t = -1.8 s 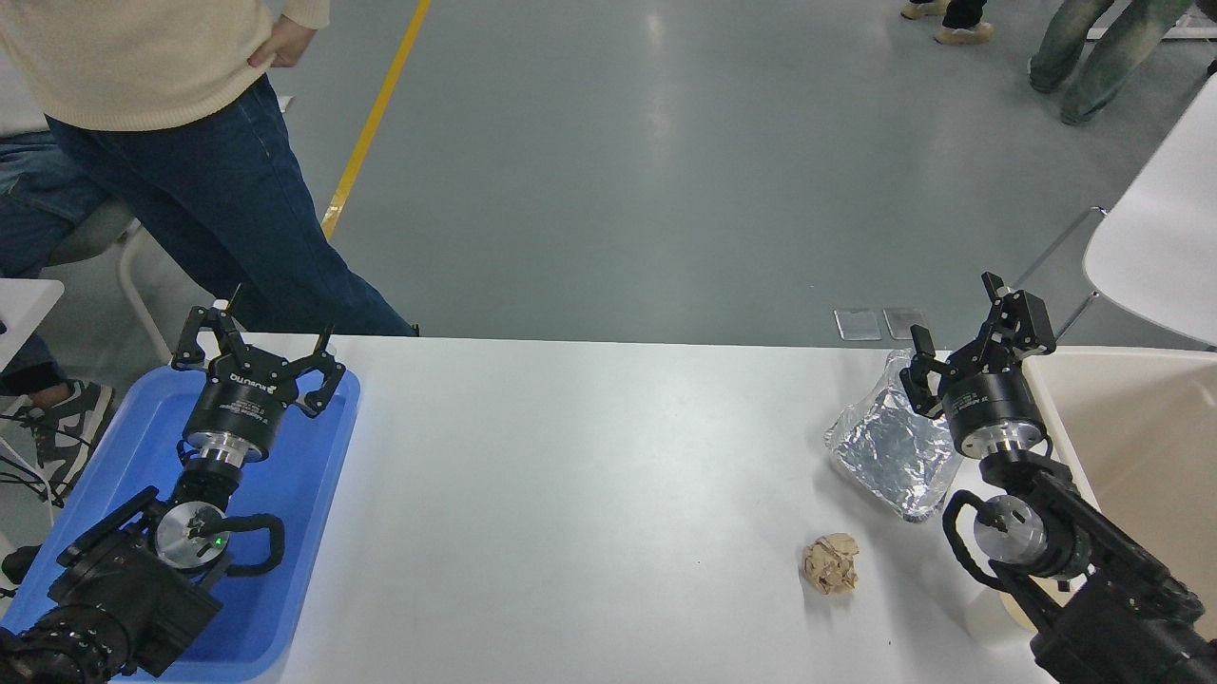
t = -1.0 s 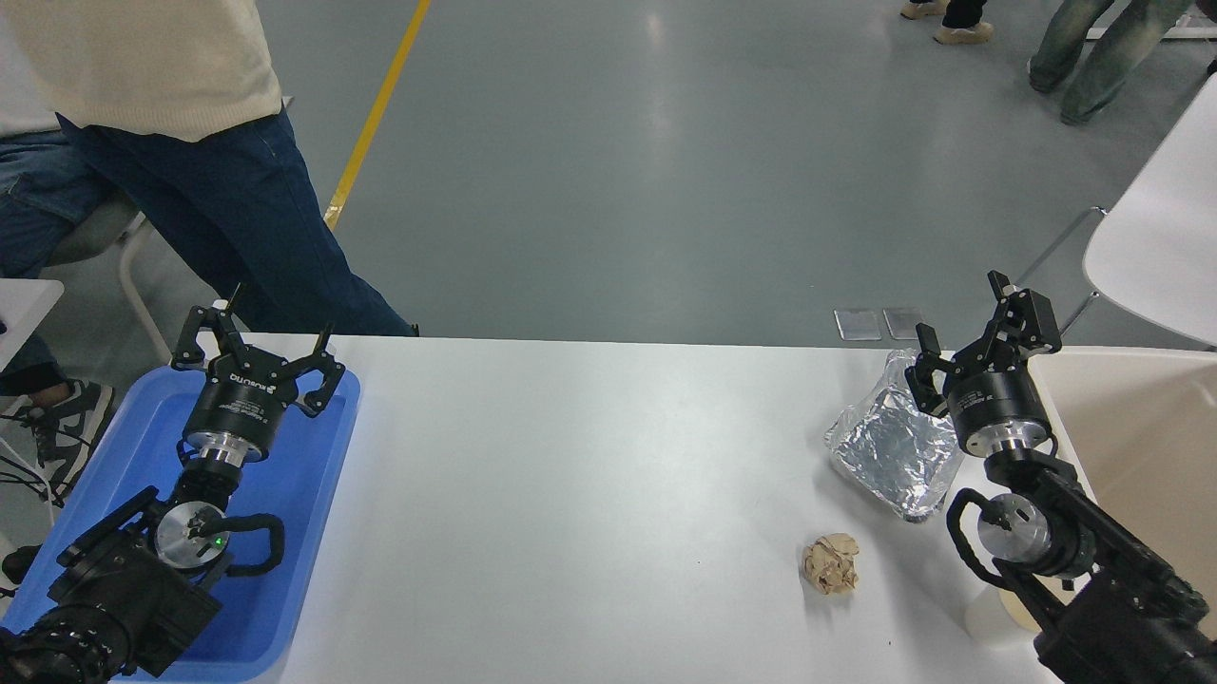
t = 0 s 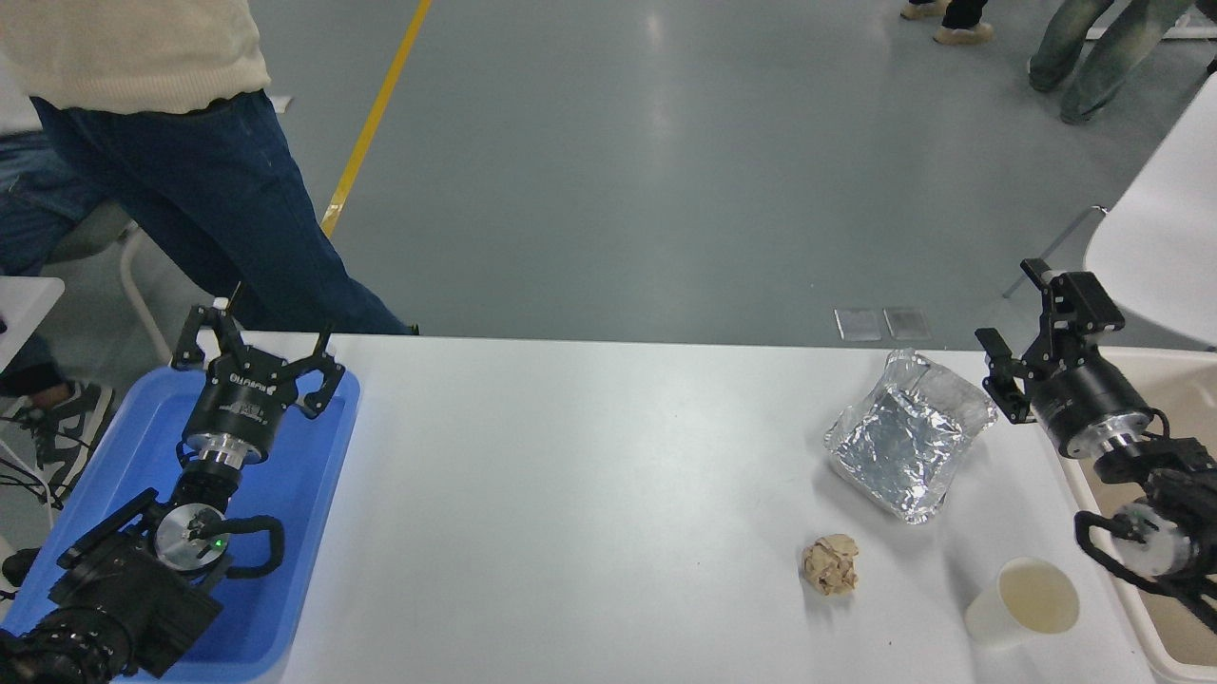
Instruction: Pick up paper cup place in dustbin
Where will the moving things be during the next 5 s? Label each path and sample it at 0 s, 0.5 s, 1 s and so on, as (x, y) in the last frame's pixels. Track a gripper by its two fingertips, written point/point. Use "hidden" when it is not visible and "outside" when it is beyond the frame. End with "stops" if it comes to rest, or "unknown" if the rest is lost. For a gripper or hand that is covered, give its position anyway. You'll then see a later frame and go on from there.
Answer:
robot's right gripper: (1022, 267)/(982, 330) (997, 324)/(1022, 382) (1032, 395)/(1107, 437) (1048, 314)/(1150, 329) (1052, 298)/(1164, 300) (1082, 429)/(1191, 447) (1013, 504)/(1105, 546) (1041, 615)/(1131, 654) (1020, 579)/(1095, 608) (1027, 590)/(1088, 612) (1043, 613)/(1043, 613)

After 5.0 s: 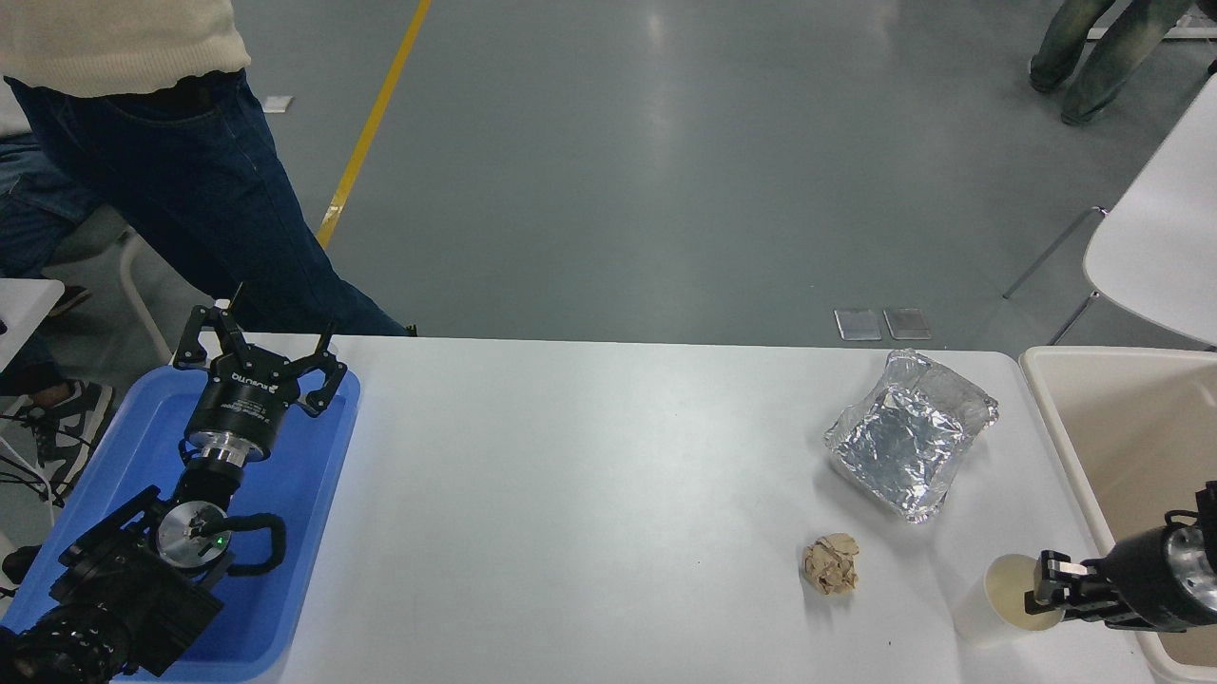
white paper cup: (1010, 598) (1002, 591) (1073, 533) (1115, 465) (1140, 416) (1168, 375) (1202, 394) hidden (1215, 524) hidden hidden
robot's right gripper: (1043, 613)/(1043, 613) (1047, 608)/(1047, 608) (1130, 542)/(1130, 542) (1177, 460)/(1177, 460) (1193, 387)/(1193, 387) outside outside outside outside outside outside

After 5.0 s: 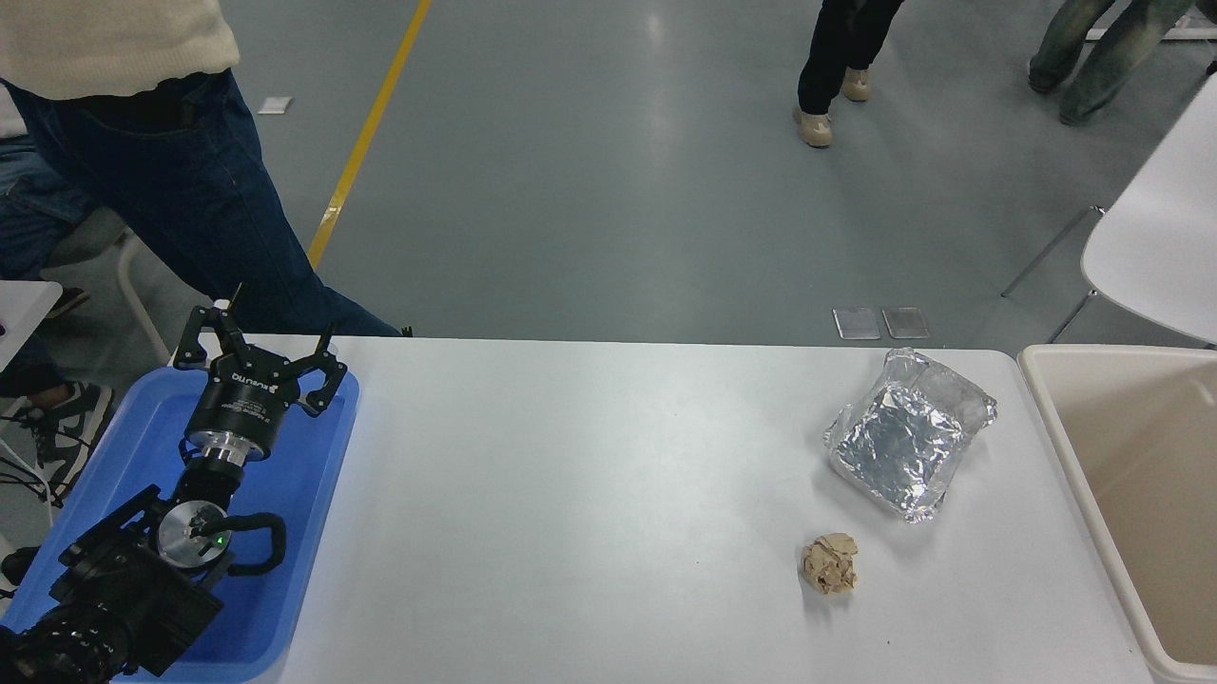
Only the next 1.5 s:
robot's right gripper: outside (1161, 441)/outside (1060, 390)/(1172, 395) (986, 296)/(1097, 288)

